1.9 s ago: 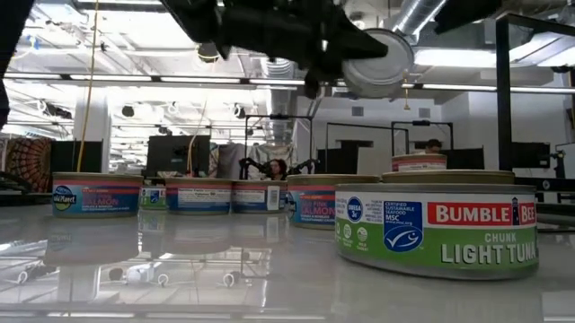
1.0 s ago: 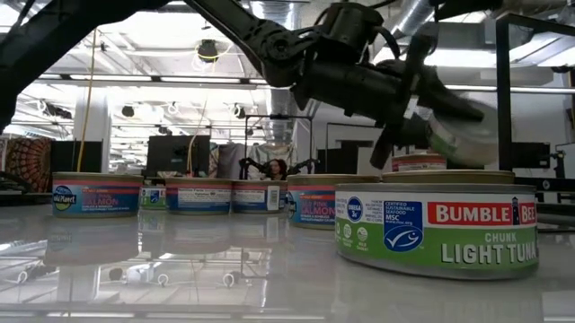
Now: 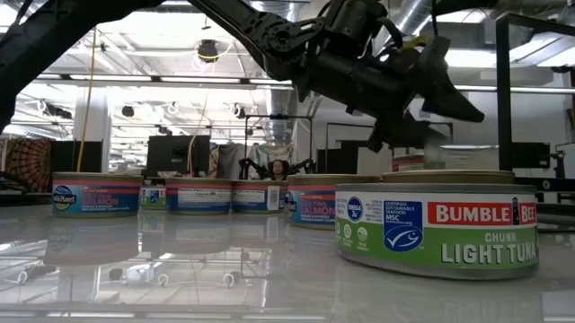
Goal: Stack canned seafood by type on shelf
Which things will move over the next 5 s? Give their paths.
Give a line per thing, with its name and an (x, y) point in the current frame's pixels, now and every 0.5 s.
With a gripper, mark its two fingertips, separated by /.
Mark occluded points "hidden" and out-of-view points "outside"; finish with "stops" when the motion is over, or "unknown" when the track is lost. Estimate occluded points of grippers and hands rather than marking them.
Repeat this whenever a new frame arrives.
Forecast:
blue and pink salmon can: (333, 202) (333, 202) (333, 202) (333, 202) (333, 202) (333, 202) (334, 202) (338, 202) (341, 202) (344, 202) (348, 202)
robot's left gripper: (454, 142)/(484, 118) (452, 74)/(481, 64) (328, 74)/(335, 61) (215, 64)/(203, 55) (177, 61)/(157, 43) outside (180, 13)/(172, 0) (172, 27)/(165, 13) (171, 28)/(166, 15) (169, 33)/(165, 20) (172, 37)/(169, 24)
robot's right gripper: outside/(431, 13) outside/(431, 9) outside (326, 34)/(332, 48) (265, 70)/(271, 80) (246, 76)/(245, 85) (201, 141)/(202, 131) (205, 184)/(206, 172) (211, 186)/(211, 184) (211, 188)/(210, 187) (202, 187)/(202, 186)

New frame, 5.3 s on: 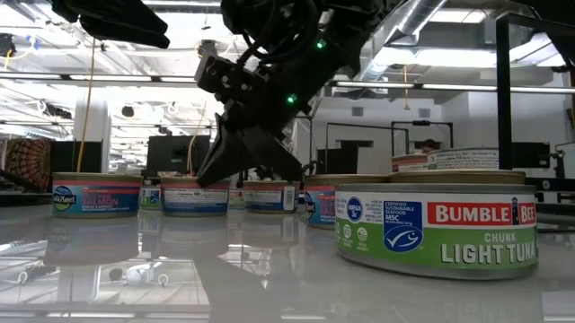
blue and pink salmon can: (196, 196) (196, 196) (197, 196) (197, 197) (192, 197) (189, 196) (195, 194) (216, 179) (213, 179) stops
robot's left gripper: (171, 40)/(168, 26) (171, 40)/(168, 26) (171, 40)/(168, 26) (170, 40)/(168, 26) (170, 41)/(168, 27) (170, 42)/(167, 29) (170, 42)/(167, 29) (169, 43)/(167, 29) (172, 52)/(169, 36) (179, 127)/(172, 135) (165, 132)/(154, 142)
robot's right gripper: (199, 179)/(198, 176) (201, 164)/(202, 153) (209, 183)/(207, 174) (205, 186)/(201, 177) (198, 185)/(192, 175) (211, 189)/(211, 188) (218, 194)/(218, 193) (237, 202)/(237, 201) (272, 136)/(268, 133) (213, 102)/(238, 119) (199, 106)/(237, 121)

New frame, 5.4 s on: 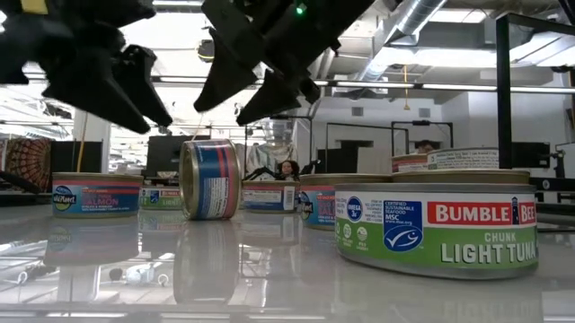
blue and pink salmon can: (210, 180) (210, 180) (210, 180) (211, 180) (225, 167) (261, 140) (310, 114) (372, 105) (412, 125) (413, 133) (415, 133)
robot's left gripper: (170, 123)/(150, 131) (183, 155)/(168, 170) (191, 150)/(181, 162) (190, 153)/(175, 164) (188, 143)/(169, 151) (194, 98)/(181, 98) (191, 91)/(178, 88) stops
robot's right gripper: (197, 101)/(236, 118) (176, 126)/(223, 141) (179, 165)/(226, 176) (187, 174)/(216, 173) (211, 182)/(225, 175) (256, 129)/(263, 124) (299, 133)/(301, 123) (384, 108)/(382, 94) (420, 138)/(417, 123) (412, 148)/(409, 131) (418, 152)/(413, 136)

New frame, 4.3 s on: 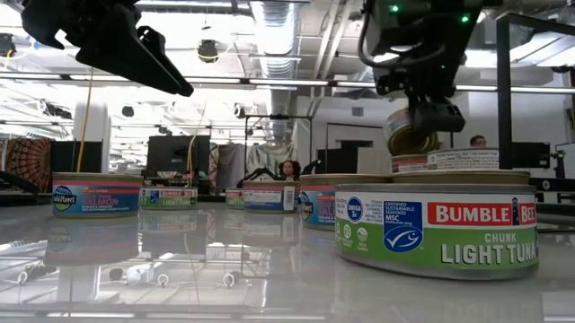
blue and pink salmon can: (412, 132) (414, 134) (416, 132) (420, 131) (423, 131) (422, 131) (422, 134) (422, 139) stops
robot's right gripper: (412, 143)/(409, 127) (417, 151)/(412, 135) (420, 145)/(414, 130) (428, 147)/(420, 132) (432, 150)/(423, 134) (426, 150)/(420, 134) (431, 156)/(422, 137) (435, 157)/(423, 136) (427, 147)/(417, 127) (422, 131)/(415, 113) (416, 95)/(418, 86)

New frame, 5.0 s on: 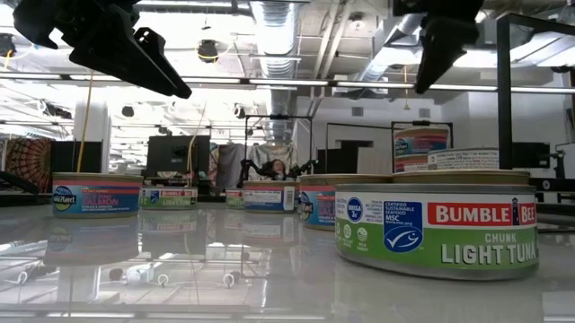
blue and pink salmon can: (97, 195) (97, 195) (97, 195) (97, 195) (97, 195) (97, 195) (95, 182) (89, 174) (79, 173) stops
robot's left gripper: (190, 93)/(176, 91) (190, 94)/(175, 91) (172, 108)/(152, 96) (92, 119)/(59, 101) (81, 158)/(53, 163) (84, 179)/(56, 201) (74, 189)/(73, 190) (63, 194)/(63, 194) (0, 128)/outside (123, 57)/(24, 20) (153, 92)/(49, 68)
robot's right gripper: (416, 95)/(418, 86) (368, 87)/(377, 88) (310, 69)/(318, 73) (291, 68)/(296, 66) (283, 53)/(289, 51) (283, 54)/(289, 53) (283, 55)/(290, 54) (284, 57)/(290, 56) (291, 70)/(296, 67) (325, 79)/(326, 79) (353, 61)/(353, 68)

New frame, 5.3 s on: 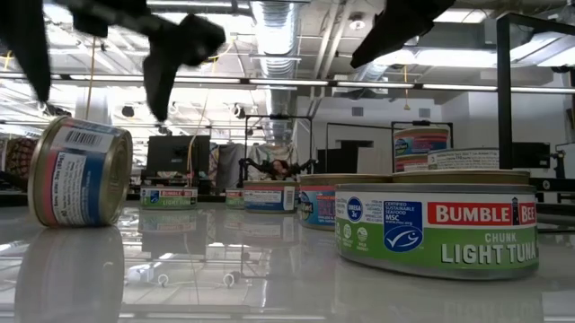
blue and pink salmon can: (80, 172) (102, 162) (124, 152) (181, 122) (282, 74) (353, 61) (396, 80) (420, 102) (418, 109) stops
robot's left gripper: (152, 120)/(44, 102) (127, 170)/(26, 167) (132, 176)/(83, 179) (181, 120)/(147, 122) (302, 92)/(294, 85) (351, 59)/(354, 45) (397, 86)/(402, 66) (420, 109)/(428, 90) (417, 116)/(426, 96) (418, 112)/(428, 92) (414, 120)/(430, 95)
robot's right gripper: (351, 58)/(349, 66) (359, 51)/(355, 59) (360, 54)/(356, 61) (377, 63)/(373, 67) (403, 67)/(400, 69) (423, 37)/(419, 53) (425, 30)/(426, 45) (441, 9)/(441, 22) (439, 12)/(441, 22) (433, 20)/(436, 31) (432, 20)/(435, 31)

